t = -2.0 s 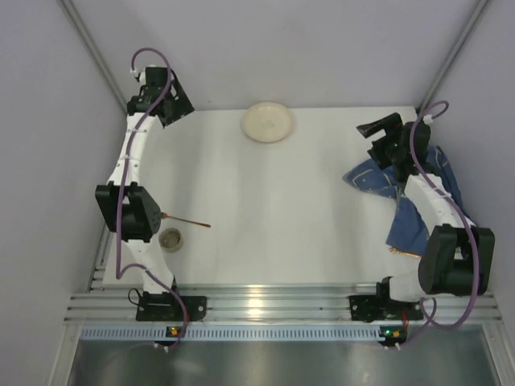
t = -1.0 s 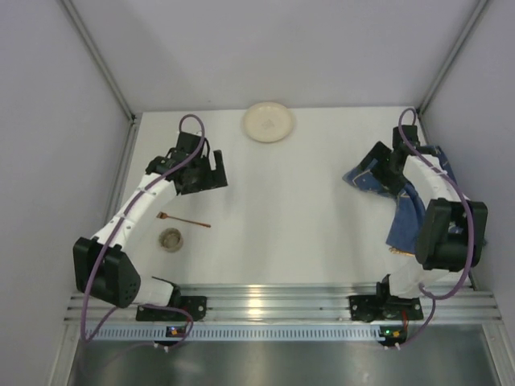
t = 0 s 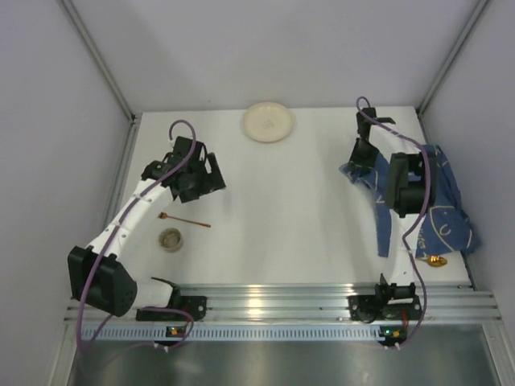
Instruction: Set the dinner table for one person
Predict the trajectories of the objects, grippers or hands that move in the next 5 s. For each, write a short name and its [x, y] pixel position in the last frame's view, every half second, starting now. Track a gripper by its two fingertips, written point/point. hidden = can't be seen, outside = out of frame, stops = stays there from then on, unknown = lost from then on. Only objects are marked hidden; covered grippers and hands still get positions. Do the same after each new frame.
blue cloth placemat: [418, 202] [395, 204] [325, 195] [301, 191] [302, 191] [296, 201] [297, 202] [294, 198] stops
robot's left gripper: [199, 196]/[224, 187] [187, 211]/[212, 200] [201, 208]/[226, 202] [241, 215]/[265, 217] [245, 219]/[267, 223] [224, 225]/[248, 230] [212, 225]/[237, 230] [209, 215]/[233, 222] [208, 198]/[234, 202] [207, 210]/[232, 214] [206, 207]/[231, 211]
robot's right gripper: [353, 173]/[360, 176] [323, 178]/[323, 178] [249, 148]/[267, 162] [319, 170]/[337, 181] [320, 215]/[320, 215] [313, 230]/[313, 230] [302, 212]/[318, 214] [283, 133]/[299, 140] [290, 136]/[302, 146] [287, 123]/[296, 132] [282, 135]/[282, 135]

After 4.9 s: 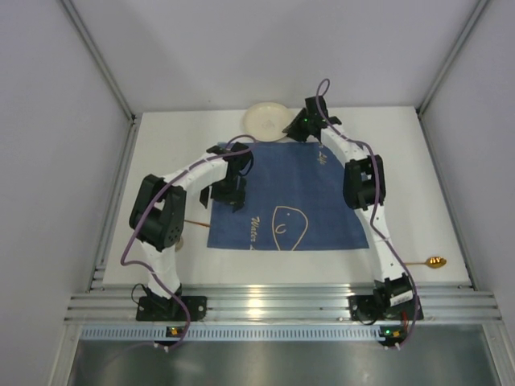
cream plate: [268, 122] [265, 115] [282, 161] [291, 194] [291, 199] stops
small beige cup: [171, 239] [171, 239] [171, 239] [171, 239] [171, 239] [171, 239] [170, 238] [177, 220] [207, 185] [235, 165] [241, 163]
robot's left gripper: [207, 207]/[232, 211] [201, 209]/[227, 212] [195, 209]/[222, 209] [176, 212]/[204, 204] [168, 221]/[192, 208] [162, 231]/[180, 216] [173, 238]/[186, 226] [181, 226]/[182, 225] [207, 180]/[208, 179] [239, 153]/[239, 152] [244, 150]/[244, 149]
robot's right gripper: [283, 131]/[285, 134] [282, 129]/[282, 129] [313, 154]/[313, 154] [320, 201]/[320, 201] [307, 200]/[328, 207] [313, 195]/[334, 202] [313, 202]/[335, 208] [313, 202]/[335, 206] [259, 169]/[281, 163] [237, 172]/[258, 167] [235, 166]/[250, 163]

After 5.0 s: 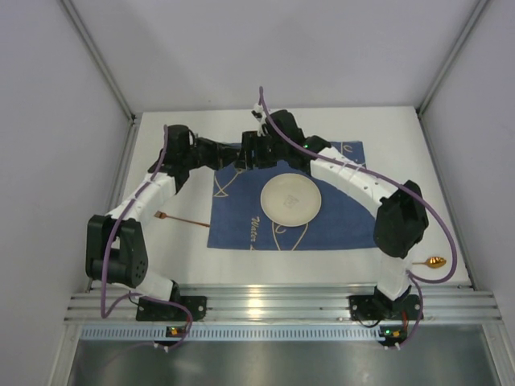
small beige cup: [241, 162] [245, 165] [256, 170] [309, 152] [324, 152] [330, 155] [334, 157] stops
robot's left gripper: [245, 150]/[244, 149] [245, 158]/[245, 146] [232, 179]/[237, 153] [203, 185]/[210, 160] [197, 196]/[206, 173] [196, 197]/[205, 174] [191, 201]/[202, 180] [167, 225]/[182, 207] [169, 232]/[182, 217] [174, 225]/[179, 219] [178, 220]/[178, 220]
robot's right gripper: [236, 166]/[248, 164] [238, 167]/[248, 166] [251, 173]/[261, 172] [308, 152]/[316, 155] [321, 149]/[328, 154] [325, 153]/[335, 161] [334, 159]/[348, 169] [339, 154]/[354, 164] [339, 174]/[356, 183] stops

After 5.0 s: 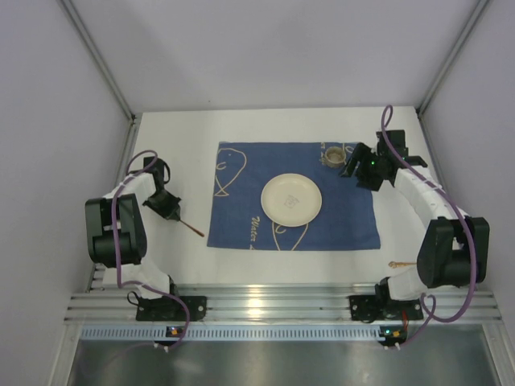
blue cloth placemat: [293, 196] [293, 196] [293, 196] [293, 196] [293, 196] [293, 196] [293, 196] [293, 196] [285, 197] [273, 197] [273, 197]
cream plate: [291, 199] [291, 199] [291, 199] [291, 199] [291, 199] [291, 199] [291, 199] [291, 199] [282, 200] [271, 200] [271, 200]
small beige cup: [335, 157] [335, 157] [335, 157] [335, 157] [335, 157] [335, 157] [335, 157] [334, 157] [327, 157] [316, 157] [315, 157]
copper fork: [178, 219] [194, 196] [209, 190] [234, 194] [237, 194] [237, 194] [237, 194] [237, 194] [230, 194] [219, 195] [218, 195]
robot's left gripper: [178, 220]/[178, 220] [192, 193]/[192, 193] [209, 185]/[209, 184] [235, 192]/[235, 192] [227, 189]/[243, 188] [204, 188]/[213, 186] [213, 187]/[222, 185] [218, 186]/[218, 186] [203, 187]/[203, 187] [185, 189]/[199, 185] [194, 185]/[205, 183]
robot's right gripper: [341, 175]/[356, 183] [340, 170]/[356, 179] [343, 178]/[361, 188] [343, 183]/[363, 194] stops

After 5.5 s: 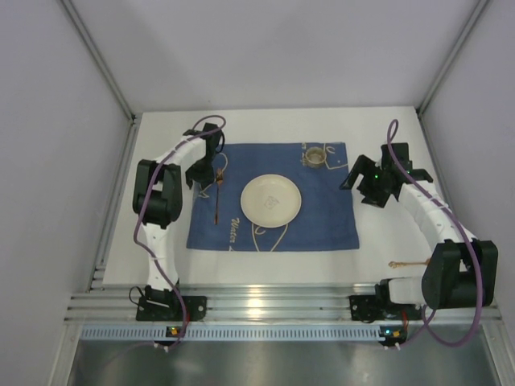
blue cloth placemat: [273, 197] [273, 197] [273, 197] [269, 197] [266, 197] stops
cream plate: [270, 200] [270, 200] [270, 200] [267, 200] [263, 199] stops
copper fork: [218, 195] [218, 195] [218, 195] [215, 194] [211, 192] stops
gold spoon: [418, 263] [418, 263] [418, 263] [418, 263] [418, 263] [418, 263] [418, 263] [418, 263] [418, 263] [420, 252] [400, 214]
robot's left gripper: [190, 188]/[202, 188] [193, 172]/[205, 170] [198, 189]/[206, 188] [201, 188]/[201, 188] [176, 178]/[199, 178] [176, 181]/[200, 180] [194, 188]/[219, 182] [203, 196]/[227, 192] [200, 197]/[225, 193] [194, 198]/[219, 195] [193, 199]/[218, 196]
robot's right gripper: [341, 187]/[361, 199] [341, 187]/[361, 199] [342, 187]/[363, 199] [343, 190]/[363, 201] [342, 191]/[363, 202] [343, 191]/[364, 202] [395, 195]/[417, 216] [420, 241]/[434, 268] [409, 248]/[415, 267] [414, 252]/[415, 256] [400, 224]/[400, 224]

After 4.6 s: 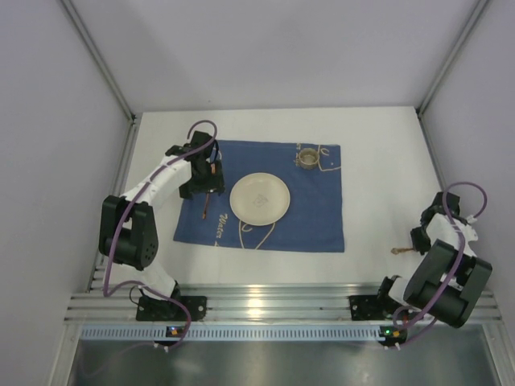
gold spoon: [420, 249] [383, 205] [320, 187] [308, 196] stops
robot's left gripper: [193, 198]/[218, 195] [193, 199]/[218, 195] [184, 194]/[211, 187] [176, 208]/[204, 200] [178, 202]/[206, 196] [177, 216]/[201, 210] [174, 192]/[199, 191] [172, 189]/[196, 188] stops
robot's right gripper: [415, 249]/[415, 249] [388, 195]/[388, 195] [311, 192]/[311, 192] [305, 200]/[307, 201] [297, 181]/[314, 182] [313, 186]/[340, 183] [317, 193]/[343, 192] [330, 196]/[358, 196] [357, 198]/[385, 198] [360, 185]/[387, 185] [358, 181]/[386, 181]

